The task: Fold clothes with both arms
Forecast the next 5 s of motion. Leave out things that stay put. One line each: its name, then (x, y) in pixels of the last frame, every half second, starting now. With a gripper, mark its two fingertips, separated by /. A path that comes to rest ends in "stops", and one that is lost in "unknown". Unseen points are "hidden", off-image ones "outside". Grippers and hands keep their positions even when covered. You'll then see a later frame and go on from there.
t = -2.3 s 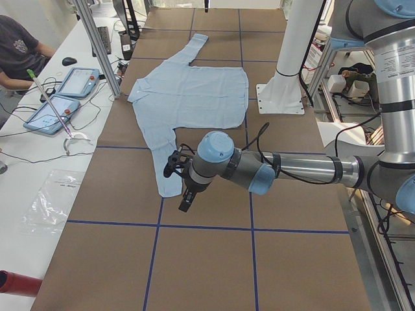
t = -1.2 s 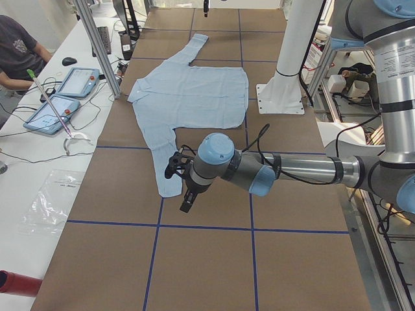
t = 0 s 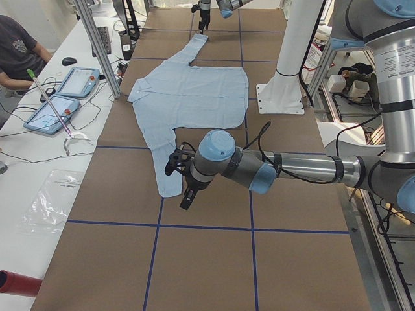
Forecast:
robot's right gripper: (202, 34)/(207, 29) (204, 36)/(208, 32) (205, 38)/(209, 34) (206, 38)/(208, 36) (207, 38)/(207, 37) (203, 36)/(203, 36) (190, 44)/(190, 44) (175, 63)/(176, 63) (169, 81)/(169, 81) (167, 89)/(167, 89) (167, 93)/(172, 91)

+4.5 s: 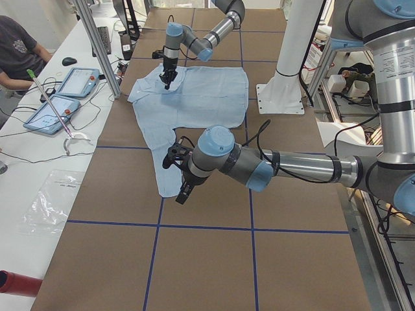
robot's left gripper: (179, 199)/(190, 179) (181, 198)/(190, 177) (179, 193)/(185, 174) (173, 190)/(175, 173) (173, 193)/(175, 177) (176, 192)/(177, 178) (177, 194)/(178, 183) (179, 196)/(180, 184) (181, 194)/(181, 185) (181, 188)/(181, 188) (173, 154)/(173, 154)
robot's right gripper: (167, 89)/(167, 89) (166, 93)/(173, 91) (166, 90)/(177, 87) (169, 72)/(179, 70) (172, 55)/(181, 53) (174, 52)/(182, 50) (174, 52)/(182, 49) (173, 51)/(182, 49) (173, 50)/(182, 48) stops

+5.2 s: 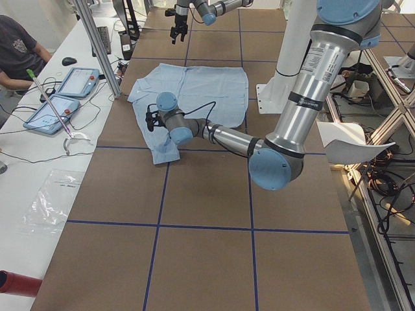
light blue long-sleeved shirt: (187, 102) (190, 99) (191, 98) stops
robot's left gripper: (172, 133)/(172, 133) (175, 82)/(175, 82) (186, 66)/(186, 65) (193, 63)/(190, 55) (200, 67)/(197, 56) (201, 86)/(202, 74) (199, 92)/(200, 81) stops
robot's right gripper: (174, 44)/(182, 42) (178, 39)/(185, 35) (180, 38)/(186, 34) (180, 38)/(187, 34) (197, 49)/(203, 44) (221, 64)/(228, 60) (237, 69)/(242, 64) (238, 70)/(243, 65) (238, 70)/(243, 66) stops

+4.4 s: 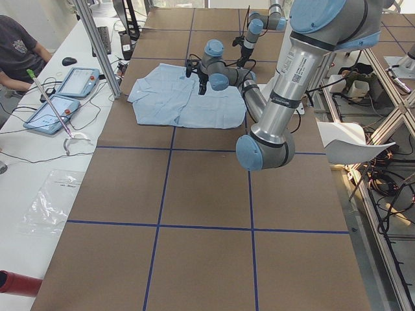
robot's left gripper: (200, 94)/(201, 82) (200, 94)/(200, 83) (205, 102)/(204, 90) (228, 115)/(225, 105) (241, 122)/(238, 114) (242, 124)/(239, 117) (241, 124)/(240, 120) (240, 120)/(240, 119) (251, 110)/(251, 110) (256, 99)/(256, 99) (234, 90)/(234, 90)
robot's right gripper: (238, 70)/(242, 66) (240, 68)/(240, 68) (242, 64)/(242, 64) (243, 62)/(243, 62) (243, 62)/(243, 62) (243, 62)/(243, 62) (243, 62)/(243, 62) (243, 62)/(243, 62) (243, 61)/(243, 61) (244, 58)/(244, 58) (231, 48)/(231, 48)

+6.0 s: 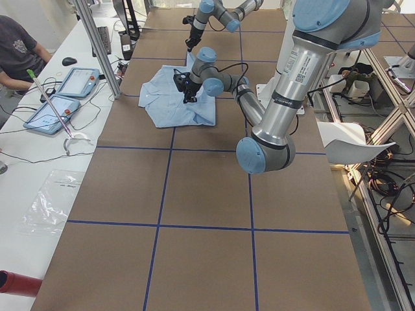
robot's left gripper: (185, 102)/(185, 102) (167, 110)/(167, 110) (161, 119)/(161, 119) (160, 123)/(160, 123) (160, 124)/(160, 123) (160, 126)/(158, 121) (161, 123)/(159, 117) stops
robot's right gripper: (189, 51)/(189, 51) (173, 54)/(173, 54) (167, 59)/(167, 59) (166, 62)/(166, 62) (167, 63)/(167, 63) (166, 63)/(168, 63) (169, 62)/(177, 58) (187, 60)/(196, 57) (192, 65)/(201, 62) (194, 67)/(200, 65) (200, 66)/(200, 66)

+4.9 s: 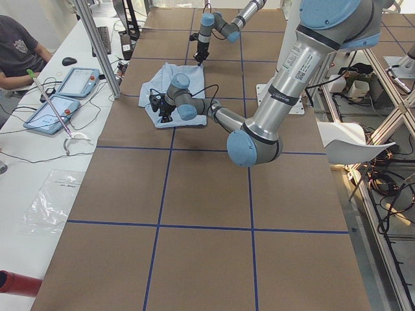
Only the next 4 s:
light blue long-sleeved shirt: (175, 97) (190, 90) (205, 84) (216, 81) (222, 80) stops
robot's left gripper: (162, 122)/(160, 116) (162, 120)/(161, 114) (174, 107)/(173, 101) (200, 95)/(197, 88) (219, 98)/(215, 91) (225, 105)/(220, 97) (224, 106)/(220, 99) (222, 108)/(219, 102) (219, 108)/(217, 105)
robot's right gripper: (200, 66)/(200, 66) (208, 60)/(208, 60) (240, 54)/(240, 54) (268, 55)/(268, 54) (253, 56)/(259, 50) (211, 54)/(219, 51) (195, 51)/(204, 49) (192, 53)/(201, 50) (191, 53)/(200, 51)

